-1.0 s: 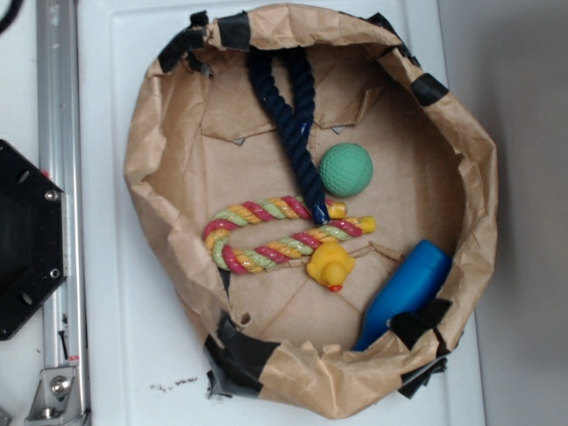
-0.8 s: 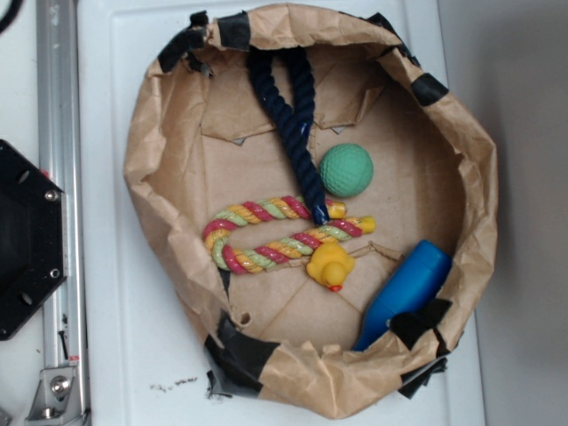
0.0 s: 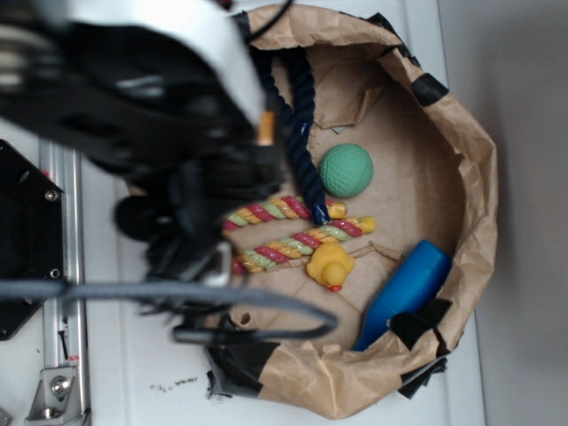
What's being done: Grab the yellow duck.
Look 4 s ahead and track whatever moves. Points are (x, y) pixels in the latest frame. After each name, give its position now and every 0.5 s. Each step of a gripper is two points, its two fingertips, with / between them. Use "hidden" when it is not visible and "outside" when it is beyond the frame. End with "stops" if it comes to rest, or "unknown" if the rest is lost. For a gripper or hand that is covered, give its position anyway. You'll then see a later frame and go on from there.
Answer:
green ball: (346, 170) hidden hidden hidden hidden hidden (371, 208) (380, 189) (394, 157)
black robot gripper: (197, 211)/(257, 222) (289, 212)/(348, 225) (307, 225)/(364, 238) (305, 241)/(361, 254) (304, 255)/(357, 268) (305, 264)/(353, 276) (307, 273)/(349, 284) (285, 252)/(327, 263) (248, 210)/(293, 222)

